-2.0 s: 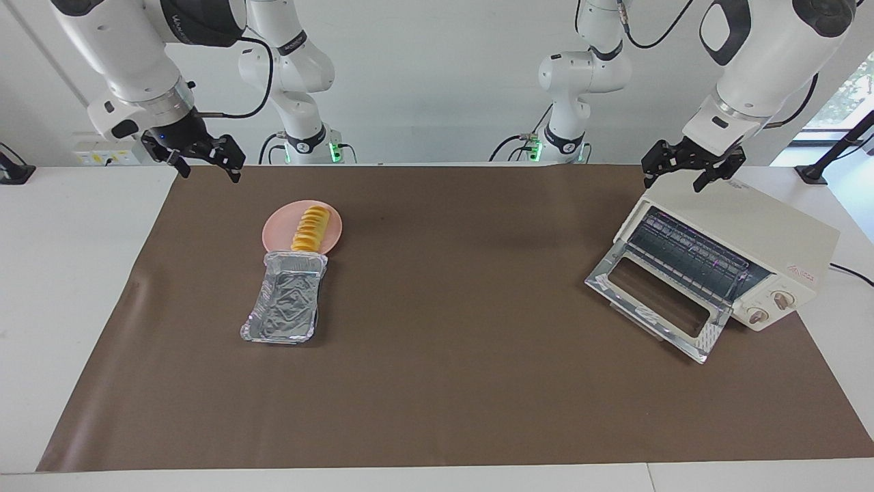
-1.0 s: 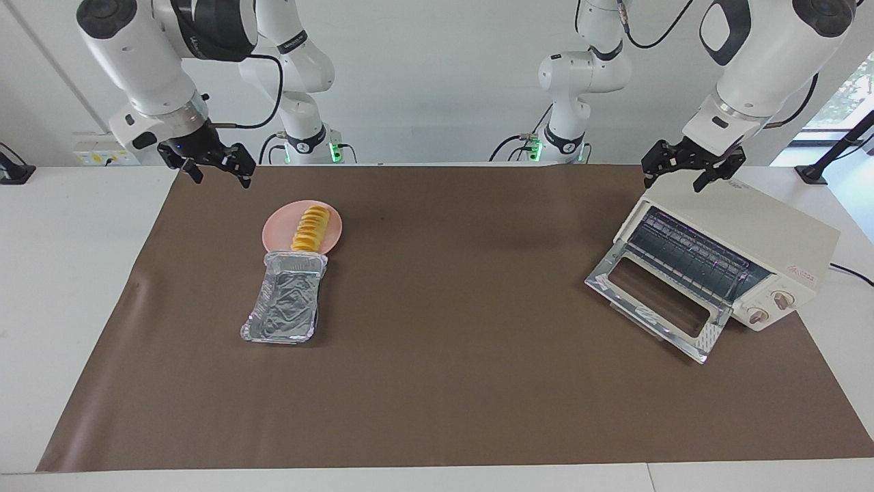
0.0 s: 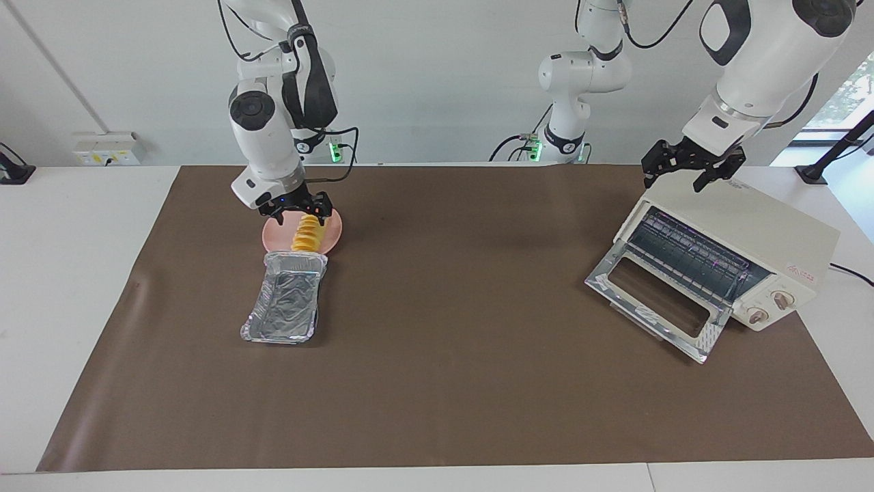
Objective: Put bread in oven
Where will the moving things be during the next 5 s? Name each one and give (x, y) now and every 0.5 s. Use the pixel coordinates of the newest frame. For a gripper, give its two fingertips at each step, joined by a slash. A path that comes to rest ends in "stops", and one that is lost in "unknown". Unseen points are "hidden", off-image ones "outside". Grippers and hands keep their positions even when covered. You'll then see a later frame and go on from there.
ridged yellow bread: (311, 228) (311, 228) (310, 230) (300, 227) (280, 242) (278, 289) (293, 297) (298, 298) stops
robot's right gripper: (283, 222)/(321, 223) (292, 225)/(326, 228) (302, 225)/(322, 227) (305, 218)/(311, 219) (260, 229)/(264, 229) (276, 281)/(280, 281) (295, 288)/(299, 287) (297, 289)/(301, 288) (267, 289)/(296, 287) (232, 293)/(272, 289) (246, 294)/(280, 290)

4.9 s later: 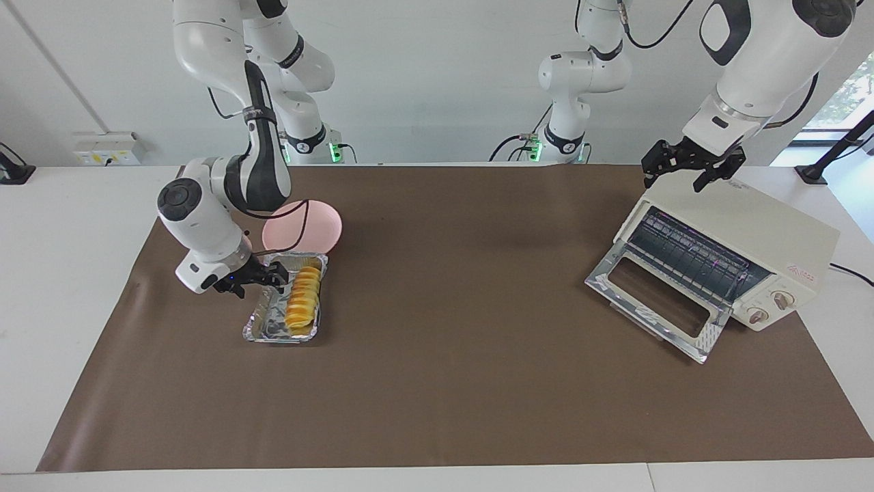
ridged yellow bread: (303, 297) (306, 297) (340, 296) (422, 292) (454, 300) (471, 307) stops
aluminium foil tray: (287, 298) (290, 298) (329, 298) (412, 292) (444, 300) (462, 307) stops
robot's left gripper: (650, 184)/(696, 188) (650, 184)/(696, 188) (650, 184)/(696, 188) (650, 184)/(696, 188) (650, 184)/(696, 188) (650, 184)/(696, 188) (650, 184)/(696, 188) (650, 184)/(697, 188) (650, 184)/(696, 187) (582, 209)/(628, 211) (470, 270)/(514, 266)
robot's right gripper: (245, 294)/(280, 290) (261, 293)/(270, 292) (293, 297)/(294, 297) (380, 288)/(381, 287) (423, 305)/(424, 305) (431, 305)/(432, 305) (421, 304)/(442, 302) (393, 294)/(425, 294) (289, 228)/(334, 229) (200, 191)/(247, 192) (183, 193)/(229, 196)

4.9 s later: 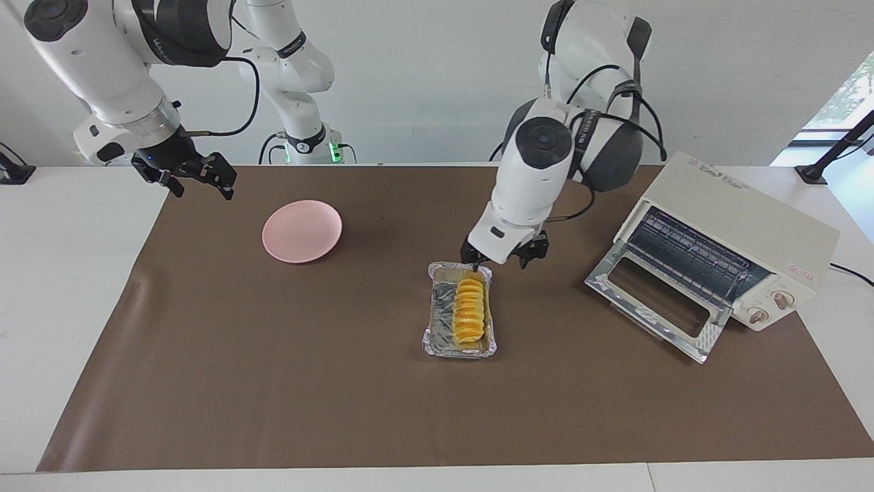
ridged yellow bread: (468, 310) (468, 310) (468, 310) (468, 310) (476, 312) (499, 311) (563, 305) (646, 291) (674, 281) (686, 263) (692, 250)
aluminium foil tray: (460, 310) (460, 310) (460, 310) (460, 310) (470, 313) (495, 314) (559, 310) (648, 299) (674, 288) (686, 271) (692, 258)
robot's left gripper: (481, 268)/(525, 265) (407, 286)/(446, 283) (412, 294)/(445, 290) (418, 298)/(442, 294) (434, 300)/(435, 300) (463, 305)/(464, 305) (564, 310)/(565, 310) (634, 310)/(634, 310) (660, 297)/(661, 297) (670, 277)/(670, 276) (673, 264)/(673, 263)

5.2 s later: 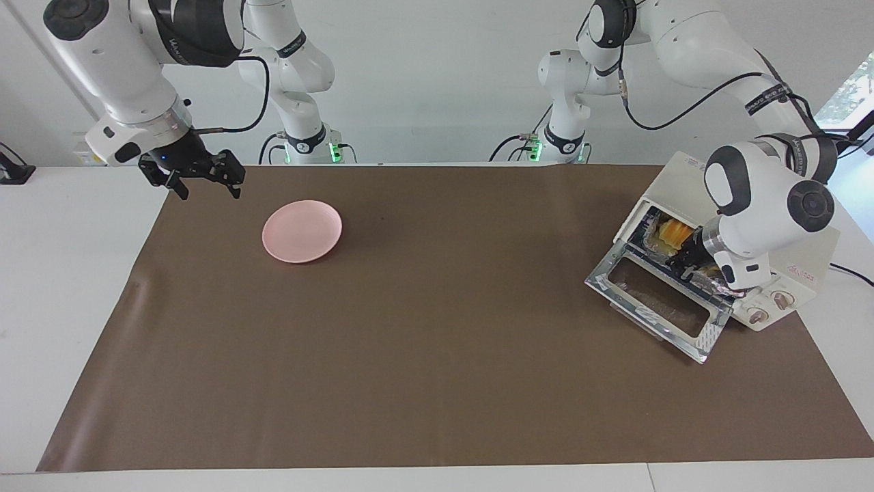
robot's left gripper: (669, 265)/(669, 265) (668, 265)/(668, 264) (669, 265)/(670, 264) (669, 274)/(680, 259) (662, 284)/(688, 256) (663, 280)/(700, 261) (658, 234)/(703, 229) (647, 192)/(691, 192) (645, 189)/(689, 190) (646, 193)/(690, 194) (647, 197)/(692, 199)

